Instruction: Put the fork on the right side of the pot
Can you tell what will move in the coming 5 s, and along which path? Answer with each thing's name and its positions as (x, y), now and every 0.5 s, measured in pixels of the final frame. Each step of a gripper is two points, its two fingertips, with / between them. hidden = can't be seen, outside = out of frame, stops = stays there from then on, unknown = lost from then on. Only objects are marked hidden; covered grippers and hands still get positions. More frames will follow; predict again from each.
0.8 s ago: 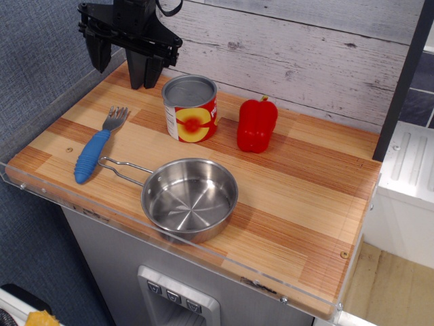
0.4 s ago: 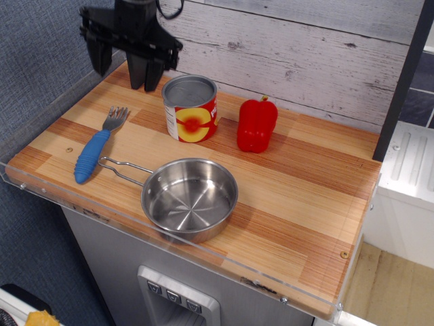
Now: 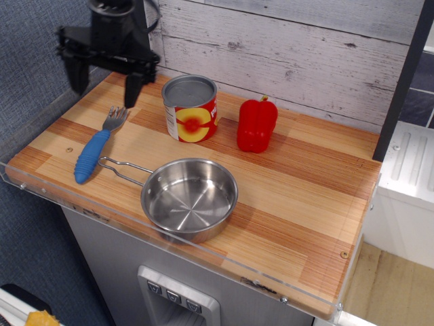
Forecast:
fork with blue handle: (98, 145) (98, 145) (98, 145) (98, 145) (94, 145) (90, 145) (88, 143) (82, 130) (86, 121) (129, 127) (222, 146)
black robot gripper: (79, 94)/(130, 107) (68, 111)/(115, 122) (70, 128)/(115, 138) (72, 146)/(115, 155) (74, 149)/(109, 157) (76, 148)/(103, 155) (80, 145)/(101, 152) (76, 132)/(96, 139) (78, 121)/(102, 129) (120, 124)/(145, 132) (213, 145)/(238, 153)

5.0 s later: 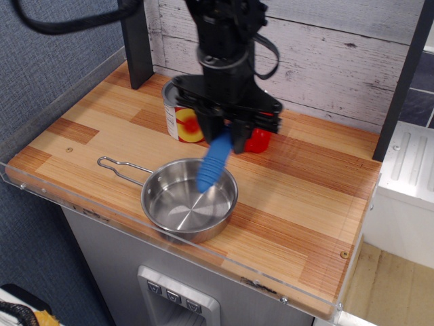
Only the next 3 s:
fork with blue handle: (222, 146) (280, 151) (290, 159) (301, 167) (312, 175) stops
black robot gripper: (213, 145)/(238, 153) (267, 150)/(295, 156) (273, 158)/(309, 164) (279, 166)/(323, 172) (285, 173)/(336, 180) (264, 152)/(318, 162) (250, 160)/(309, 176)

